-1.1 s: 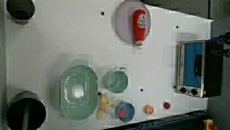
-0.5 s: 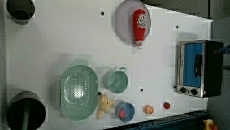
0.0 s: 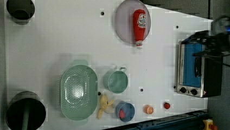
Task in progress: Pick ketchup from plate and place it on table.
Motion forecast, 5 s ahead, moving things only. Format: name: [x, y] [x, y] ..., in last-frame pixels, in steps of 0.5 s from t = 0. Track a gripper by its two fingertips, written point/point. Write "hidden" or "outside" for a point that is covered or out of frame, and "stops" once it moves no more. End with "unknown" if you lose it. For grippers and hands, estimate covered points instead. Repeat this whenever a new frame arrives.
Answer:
red plush ketchup bottle: [139, 27] [139, 27] [139, 27] [139, 26] [139, 25] [140, 24] [148, 24] [170, 26] [201, 36] [191, 56] [163, 68]
black robot gripper: [181, 43]/[192, 55] [154, 47]/[166, 53] [147, 39]/[159, 43] [139, 31]/[150, 34] [131, 29]/[142, 31] [131, 27]/[142, 29] [139, 27]/[150, 28] [160, 28]/[172, 30] [189, 37]/[202, 40] [181, 56]/[193, 60] [156, 69]/[168, 72]

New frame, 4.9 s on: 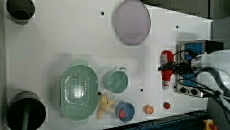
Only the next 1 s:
red plush ketchup bottle: [166, 68] [153, 70] [149, 71]
black robot gripper: [158, 69]/[170, 71] [151, 70]/[162, 74] [160, 61]/[171, 67]

